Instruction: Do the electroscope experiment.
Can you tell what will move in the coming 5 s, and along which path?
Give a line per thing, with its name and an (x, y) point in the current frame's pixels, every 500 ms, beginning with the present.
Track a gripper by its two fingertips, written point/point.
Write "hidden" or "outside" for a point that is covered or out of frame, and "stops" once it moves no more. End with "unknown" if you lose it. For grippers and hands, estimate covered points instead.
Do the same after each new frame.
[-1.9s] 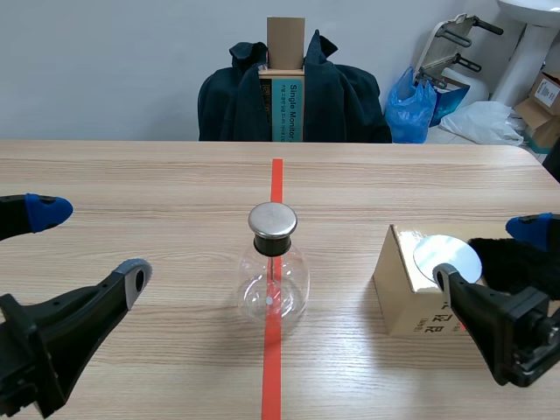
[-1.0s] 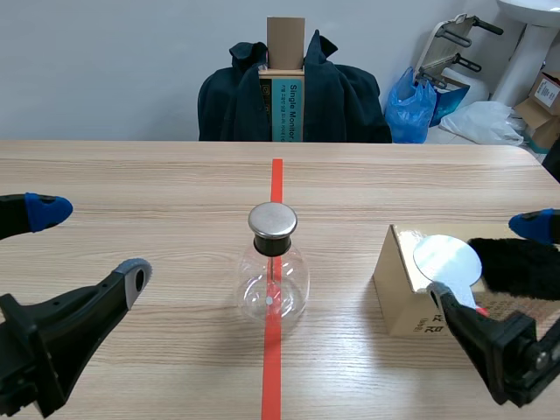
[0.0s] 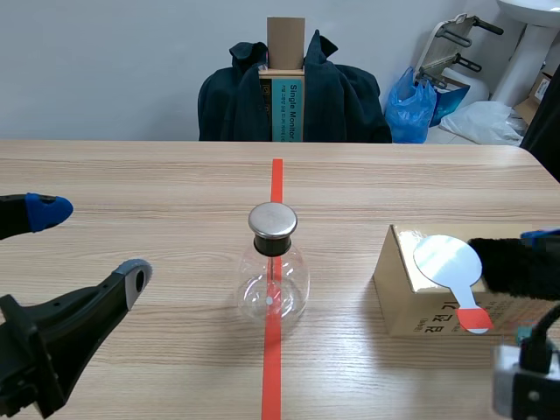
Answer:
white round paddle with red-taped handle: (452, 275) (452, 275) (460, 265) (498, 215) (536, 165) (552, 112) (555, 57) (557, 2) (447, 2) (341, 128) (328, 194)
robot's left gripper: (62, 210)/(133, 259) (62, 210)/(133, 259) (63, 209)/(134, 259) (63, 210)/(134, 259) (63, 210)/(135, 260) (88, 239)/(110, 264) (112, 244)/(112, 244) (182, 280)/(182, 280) (208, 283)/(208, 283) stops
robot's right gripper: (520, 331)/(529, 244) (453, 356)/(467, 291) (461, 351)/(480, 287) (469, 323)/(470, 321) (508, 289)/(508, 288) outside outside outside (472, 19)/(475, 17) (345, 185)/(346, 183) (352, 234)/(352, 233)

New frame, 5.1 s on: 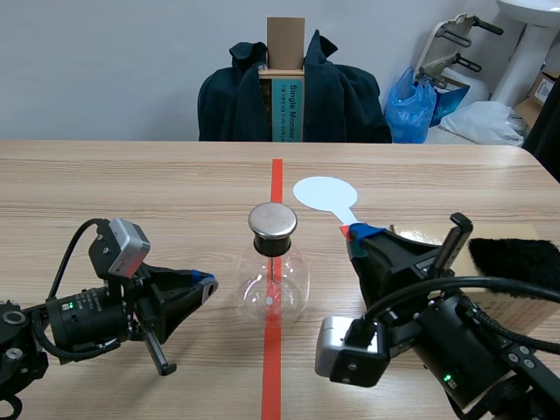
white round paddle with red-taped handle: (330, 202) (287, 212) (277, 220) (321, 202) (358, 188) (317, 201) (281, 217) (295, 210) (372, 151) (483, 42) hidden
robot's left gripper: (211, 280)/(211, 280) (214, 280)/(214, 280) (216, 280)/(216, 280) (216, 280)/(216, 280) (216, 280)/(216, 280) (216, 280)/(216, 280) (216, 280)/(216, 280) (216, 280)/(216, 280) (216, 280)/(216, 280) (216, 280)/(216, 280) (190, 284)/(192, 288)
robot's right gripper: (352, 237)/(353, 236) (319, 253)/(319, 252) (310, 261)/(311, 260) (339, 240)/(340, 239) (376, 224)/(376, 223) (336, 242)/(336, 240) (312, 259)/(312, 258) (317, 255)/(317, 254) (388, 216)/(388, 214) (501, 100)/(503, 98) outside

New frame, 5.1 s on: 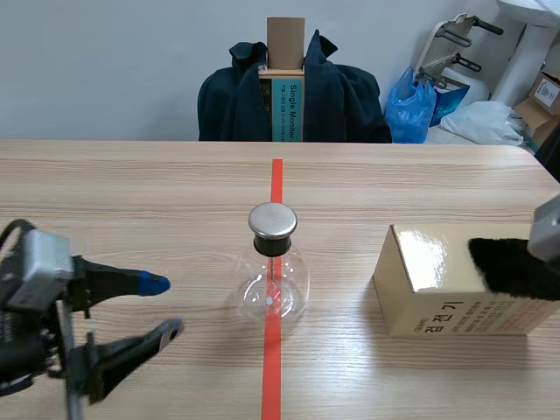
white round paddle with red-taped handle: hidden (557, 52) (539, 136) (521, 219) (513, 285) (537, 282) (528, 279) (522, 278) (522, 276) (533, 245) (557, 128)
robot's left gripper: (167, 287)/(178, 315) (58, 275)/(74, 376) (59, 273)/(78, 371) (59, 271)/(77, 369) (59, 272)/(77, 369) (58, 271)/(77, 369) (58, 270)/(77, 366) (58, 271)/(78, 367) (58, 270)/(78, 366) (56, 266)/(79, 361) (52, 261)/(79, 353)
robot's right gripper: outside outside outside outside (544, 342)/(545, 341) (549, 340)/(550, 339) outside (554, 337)/(555, 335) (534, 332)/(535, 330) (545, 323)/(546, 322) outside

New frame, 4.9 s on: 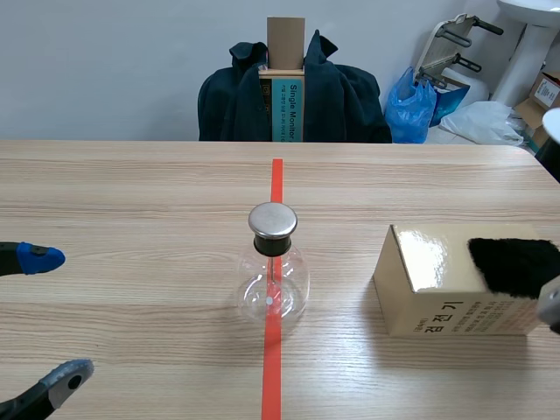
white round paddle with red-taped handle: (557, 128) hidden hidden hidden (358, 113) (346, 181) (337, 200) (289, 214) (291, 213) (330, 198) (332, 197)
robot's left gripper: (52, 261)/(79, 353) (74, 310)/(74, 310) (166, 301)/(166, 301) (183, 296)/(183, 296) (204, 302)/(204, 302) stops
robot's right gripper: outside outside outside outside (373, 165)/(374, 163) (365, 223)/(365, 222) (355, 237)/(356, 235) (314, 257)/(315, 256) (311, 259)/(311, 258) (360, 234)/(361, 233) (370, 231)/(370, 230)

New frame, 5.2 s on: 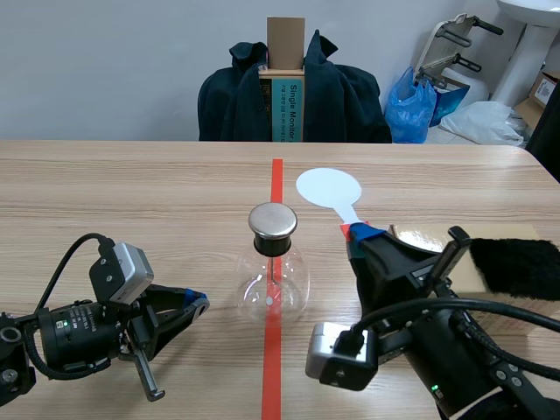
white round paddle with red-taped handle: (333, 197) (301, 209) (294, 213) (365, 192) (346, 196) (299, 208) (293, 211) (293, 211) (304, 205) (345, 193) (359, 191)
robot's right gripper: (352, 237)/(352, 236) (310, 259)/(310, 258) (315, 255)/(316, 254) (391, 227)/(391, 226) (357, 235)/(358, 234) (323, 250)/(323, 249) (320, 252)/(320, 251) (320, 252)/(320, 251) (320, 252)/(320, 251) (374, 227)/(374, 226) (385, 225)/(385, 224)

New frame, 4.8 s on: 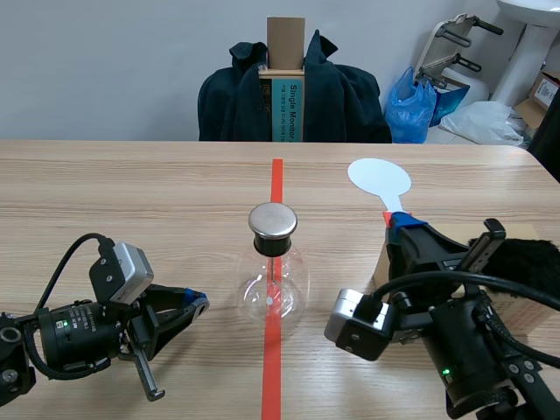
white round paddle with red-taped handle: (382, 187) (323, 197) (283, 213) (308, 205) (355, 190) (351, 193) (297, 210) (272, 218) (320, 225) (375, 248) (429, 270)
robot's left gripper: (202, 299)/(202, 299) (202, 299)/(202, 299) (202, 299)/(202, 299) (202, 299)/(202, 299) (202, 299)/(202, 299) (202, 299)/(202, 299) (202, 298)/(202, 298) (202, 298)/(202, 298) (201, 298)/(201, 298) (169, 294)/(169, 294) (97, 276)/(118, 330)
robot's right gripper: (392, 224)/(393, 223) (345, 237)/(346, 236) (308, 258)/(308, 257) (325, 247)/(326, 246) (388, 225)/(388, 223) (367, 229)/(367, 228) (314, 254)/(315, 253) (303, 263)/(303, 262) (365, 230)/(365, 229) (414, 241)/(415, 239) (444, 317)/(445, 316)

